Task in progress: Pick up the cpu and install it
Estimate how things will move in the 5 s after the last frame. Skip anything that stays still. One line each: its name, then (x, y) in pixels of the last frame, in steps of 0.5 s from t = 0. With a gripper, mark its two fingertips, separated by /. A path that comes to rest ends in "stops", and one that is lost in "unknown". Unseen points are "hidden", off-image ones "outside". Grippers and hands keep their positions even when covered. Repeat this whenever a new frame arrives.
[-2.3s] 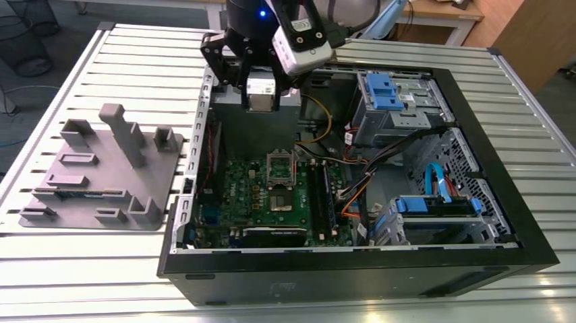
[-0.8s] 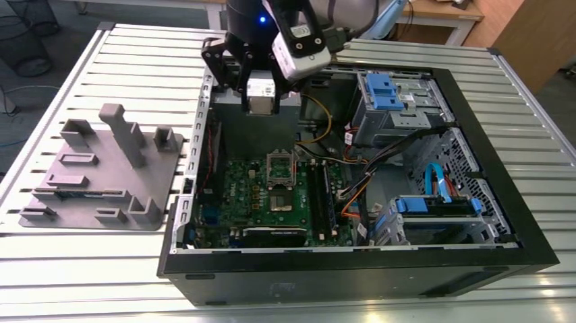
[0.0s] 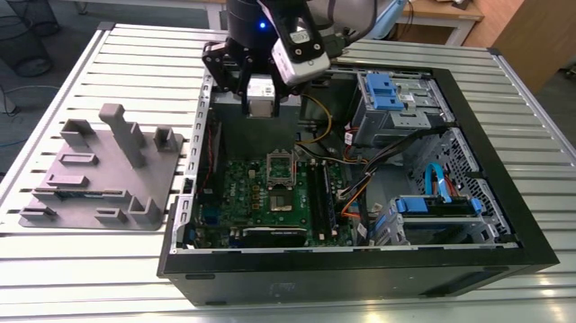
square silver CPU: (261, 109) (261, 109) (261, 110) (261, 111) (261, 111) (261, 112) (261, 113) (261, 114) (261, 120) (260, 125) (260, 131)
gripper: (276, 116)/(250, 116) (276, 118)/(250, 117) (276, 118)/(250, 117) (276, 119)/(250, 118) (276, 120)/(250, 119) (276, 120)/(250, 119) (276, 120)/(250, 119) (276, 122)/(250, 121) (275, 126)/(250, 125) (275, 132)/(250, 131) (275, 138)/(250, 138)

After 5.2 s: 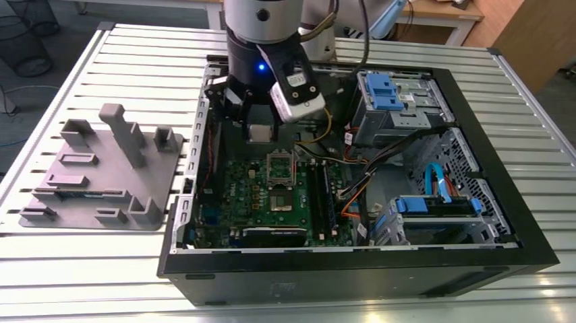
square silver CPU: (260, 133) (264, 137) (267, 141) (271, 145) (275, 148) (279, 151) (283, 154) (283, 155) (283, 155) stops
gripper: (275, 141)/(250, 141) (276, 146)/(251, 146) (280, 149)/(255, 149) (287, 153)/(263, 153) (295, 158)/(270, 157) (298, 160)/(273, 160) (298, 161)/(273, 161) stops

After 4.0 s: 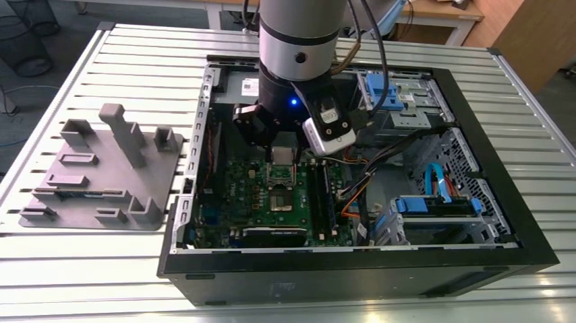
square silver CPU: (283, 155) (282, 157) (282, 160) (282, 162) (281, 166) (281, 169) (281, 170) (281, 171) (281, 172) (281, 175) (280, 178)
gripper: (298, 163)/(273, 163) (298, 163)/(273, 163) (298, 166)/(273, 166) (297, 170)/(273, 170) (297, 174)/(273, 174) (296, 177)/(273, 177) (296, 177)/(273, 177) (296, 178)/(273, 177) (296, 178)/(273, 178) (296, 181)/(273, 181) (296, 185)/(273, 185)

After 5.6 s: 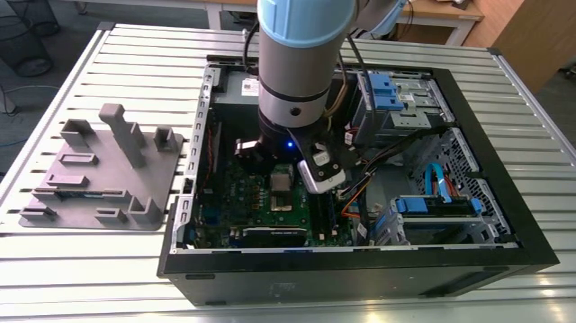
square silver CPU: (280, 182) (280, 187) (280, 189) (280, 192) (280, 195) stops
gripper: (296, 189)/(273, 189) (295, 193)/(273, 193) (295, 196)/(273, 196) (295, 199)/(273, 199) (295, 202)/(273, 202) stops

